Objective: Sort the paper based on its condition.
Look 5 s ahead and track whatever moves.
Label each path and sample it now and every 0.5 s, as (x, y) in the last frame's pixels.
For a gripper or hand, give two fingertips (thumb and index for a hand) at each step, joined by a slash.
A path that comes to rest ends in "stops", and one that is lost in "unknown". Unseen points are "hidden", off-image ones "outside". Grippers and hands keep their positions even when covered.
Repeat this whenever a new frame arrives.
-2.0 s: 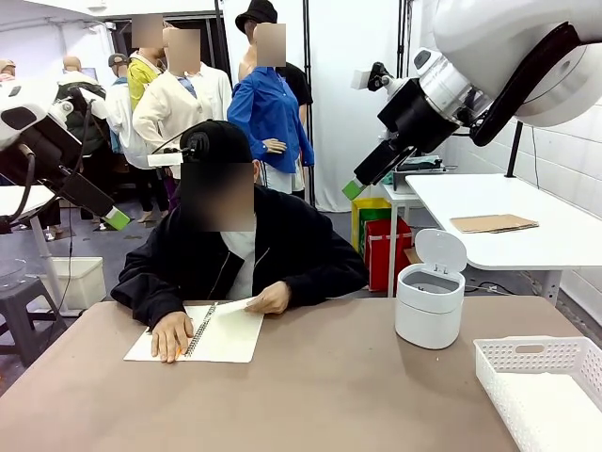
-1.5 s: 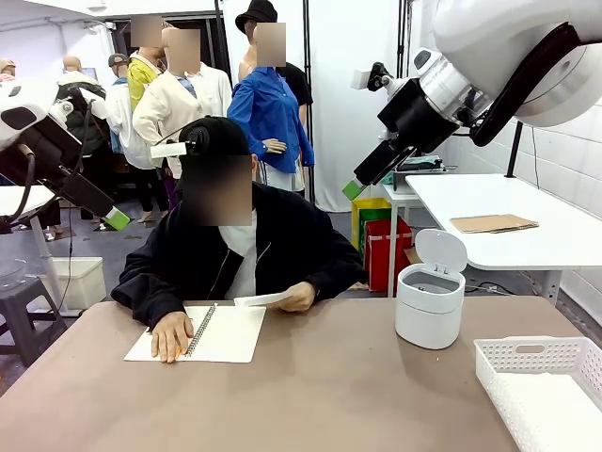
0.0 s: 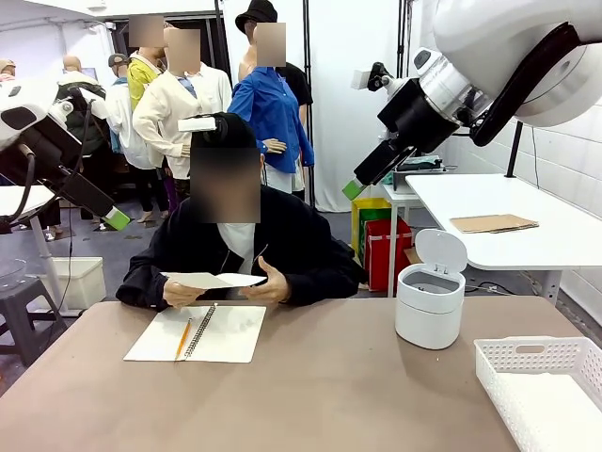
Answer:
white paper sheet: (214, 280) (235, 292) (315, 291) (310, 294) stops
hand on the left: (186, 279)/(204, 290) (189, 288)/(201, 299) (198, 304)/(199, 317) (199, 302)/(198, 316) (193, 309)/(194, 321) (181, 319)/(182, 330) (181, 319)/(182, 330) (181, 317)/(182, 329) (183, 315)/(184, 327) stops
hand on the right: (260, 259)/(241, 290) (264, 286)/(260, 297) (304, 288)/(301, 300) (302, 290)/(300, 303) stops
robot's right gripper: (370, 183)/(347, 195) (370, 183)/(347, 195) (370, 183)/(347, 195) (372, 189)/(348, 199) (375, 241)/(346, 233) (360, 270)/(330, 245) (361, 279)/(330, 254) (361, 287)/(330, 260) (352, 310)/(323, 278) (335, 314)/(311, 276) (332, 312)/(311, 278)

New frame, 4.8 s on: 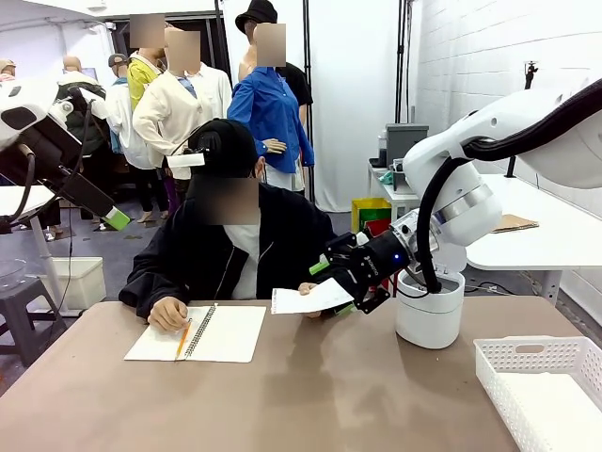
white paper sheet: (310, 298) (312, 297) (313, 296) (321, 293) (369, 284) (442, 270) (493, 319) (544, 367) (553, 373) (560, 371) (563, 372)
white paper sheet with pencil marks: (229, 332) (229, 332) (229, 332) (229, 332) (229, 332) (229, 332) (229, 332) (229, 332) (229, 332) (218, 331) (207, 331)
spiral notebook: (198, 333) (198, 333) (198, 333) (198, 333) (198, 333) (198, 333) (198, 333) (198, 333) (198, 333) (186, 337) (174, 340)
orange pencil: (183, 340) (183, 340) (183, 340) (183, 340) (183, 340) (183, 340) (183, 340) (183, 340) (183, 340) (193, 322) (203, 306)
hand on the left: (185, 315)/(186, 326) (186, 315)/(187, 326) (187, 315)/(188, 327) (187, 315)/(188, 327) (183, 317)/(184, 328) (177, 319)/(178, 330) (176, 319)/(177, 330) (176, 319)/(177, 330) (191, 326)/(182, 339) (203, 320)/(199, 331) (213, 313)/(214, 322)
hand on the right: (302, 292)/(301, 306) (303, 291)/(301, 305) (304, 289)/(302, 304) (300, 281)/(303, 303) (297, 287)/(300, 311) (297, 308)/(296, 327) (301, 308)/(299, 326) (304, 309)/(301, 326) (276, 320)/(276, 333) (248, 319)/(244, 331) (233, 312)/(224, 326)
robot's right gripper: (334, 313)/(311, 275) (325, 310)/(311, 287) (317, 301)/(316, 298) (319, 295)/(318, 295) (354, 272)/(354, 272) (446, 273)/(446, 273) (526, 319)/(525, 319) (545, 361)/(545, 361) (565, 375)/(565, 375) (564, 363)/(564, 363) (565, 367)/(565, 367)

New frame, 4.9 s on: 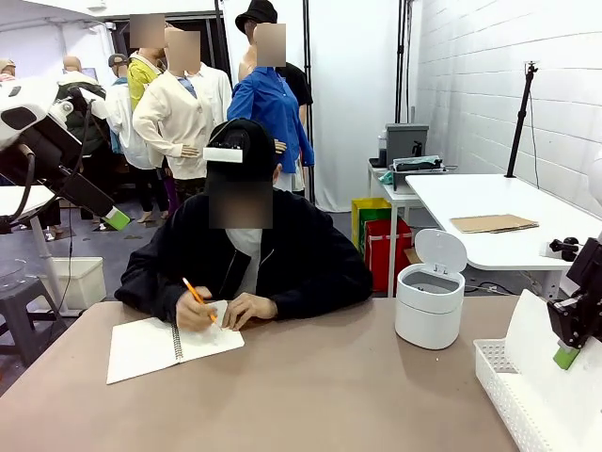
white paper sheet: (564, 371) (559, 378) (556, 389) (558, 394) (560, 408) (556, 414) stops
orange pencil: (202, 304) (205, 313) (208, 314) (207, 314) (205, 314) (204, 314) (203, 314) (199, 313) (199, 314) (198, 313) (190, 313)
hand on the left: (213, 312)/(213, 321) (215, 318)/(217, 327) (217, 318)/(219, 328) (217, 318)/(219, 327) (214, 318)/(216, 328) (213, 317)/(215, 328) (213, 317)/(214, 328) (207, 317)/(209, 328) (209, 317)/(211, 328) (207, 318)/(209, 328) (197, 318)/(199, 329)
robot's right gripper: (565, 367)/(565, 367) (558, 370)/(558, 370) (554, 385)/(554, 385) (572, 388)/(557, 385) outside/(600, 365) outside outside (600, 324)/(564, 340) (493, 277)/(472, 301) (407, 221)/(384, 241) (367, 204)/(341, 215)

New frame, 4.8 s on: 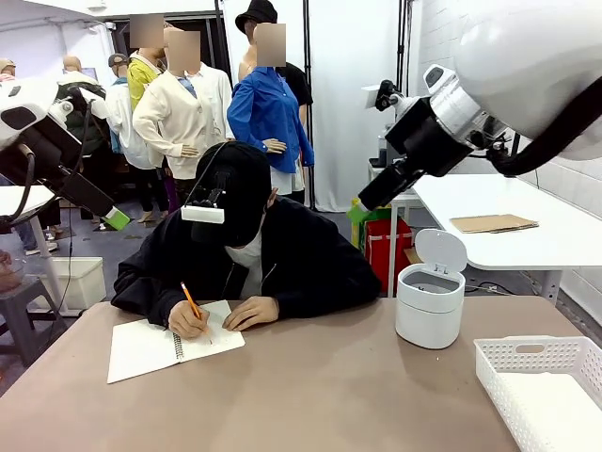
white paper sheet with pencil marks: (207, 331) (207, 331) (218, 331) (228, 331) (230, 331) (230, 331) (229, 330) (230, 325) (229, 317) (269, 292) (281, 290)
spiral notebook: (174, 340) (174, 340) (185, 338) (196, 336) stops
orange pencil: (197, 313) (180, 313) (180, 326) (181, 339) stops
hand on the left: (204, 318)/(205, 329) (185, 318)/(190, 329) (187, 333)/(180, 344) (188, 347)/(170, 360) (191, 344)/(177, 357) (193, 337)/(188, 350) (195, 334)/(193, 347) stops
hand on the right: (234, 314)/(223, 326) (234, 314)/(223, 326) (231, 322)/(228, 341) (228, 330)/(232, 356) (229, 330)/(228, 353) (230, 328)/(222, 346) (231, 311)/(220, 321) (234, 295)/(232, 309) (240, 297)/(245, 306) (280, 284)/(269, 297) (287, 284)/(275, 297)
robot's right gripper: (379, 205)/(352, 219) (368, 201)/(341, 212) (366, 202)/(339, 213) (364, 198)/(337, 209) (345, 184)/(318, 195) stops

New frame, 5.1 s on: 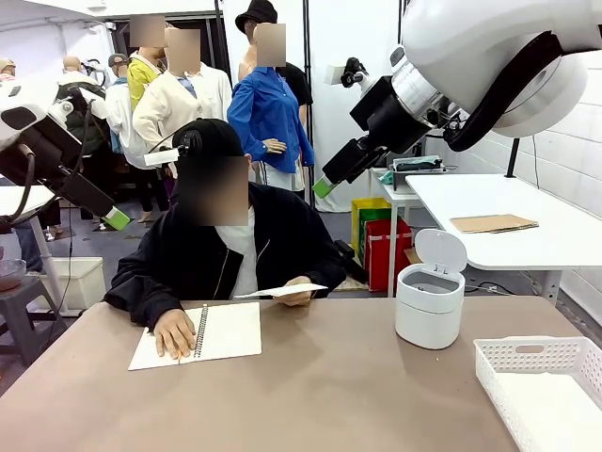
white paper sheet with pencil marks: (281, 291) (241, 294) (200, 296) (208, 292) (258, 307) (279, 281) (292, 276) (299, 286) stops
hand on the left: (195, 333)/(194, 347) (192, 311)/(194, 323) (180, 295)/(186, 304) (174, 287)/(184, 300) (173, 296)/(189, 302) (175, 305)/(191, 309) stops
hand on the right: (286, 284)/(275, 298) (258, 284)/(252, 297) (240, 267)/(231, 291) (245, 281)/(238, 291) (281, 297)/(282, 303) (291, 278)/(287, 288) (298, 274)/(292, 286) (303, 280)/(297, 292) stops
robot's right gripper: (345, 181)/(318, 193) (345, 181)/(318, 193) (345, 181)/(318, 193) (345, 181)/(318, 193) (345, 181)/(318, 193) (345, 181)/(318, 193) (345, 181)/(318, 193) (345, 181)/(318, 193) (355, 199)/(325, 203) (383, 248)/(348, 235) (378, 284)/(343, 254)

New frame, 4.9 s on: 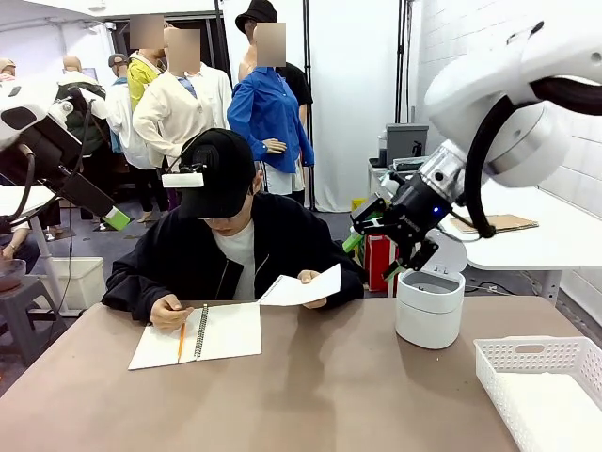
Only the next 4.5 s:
white paper sheet with pencil marks: (302, 288) (304, 287) (304, 287) (305, 286) (305, 286) (305, 286) (303, 286) (301, 285) (314, 277) (404, 305)
hand on the left: (178, 306)/(193, 309) (178, 306)/(193, 309) (178, 306)/(193, 309) (178, 306)/(193, 309) (178, 306)/(193, 309) (178, 306)/(193, 309) (178, 306)/(193, 309) (178, 306)/(193, 309) (179, 313)/(184, 319) (179, 332)/(172, 347)
hand on the right: (305, 282)/(299, 294) (306, 281)/(300, 294) (306, 281)/(300, 294) (306, 281)/(300, 294) (306, 281)/(300, 294) (306, 281)/(300, 294) (306, 280)/(300, 294) (307, 280)/(300, 295) (302, 271)/(296, 293) (248, 340)/(253, 353)
robot's right gripper: (383, 279)/(346, 252) (354, 293)/(325, 257) (349, 292)/(321, 255) (339, 295)/(316, 255) (334, 302)/(313, 261) (330, 302)/(311, 265) (321, 292)/(313, 276) (319, 282)/(318, 282) (322, 265)/(322, 264) (394, 284)/(394, 284)

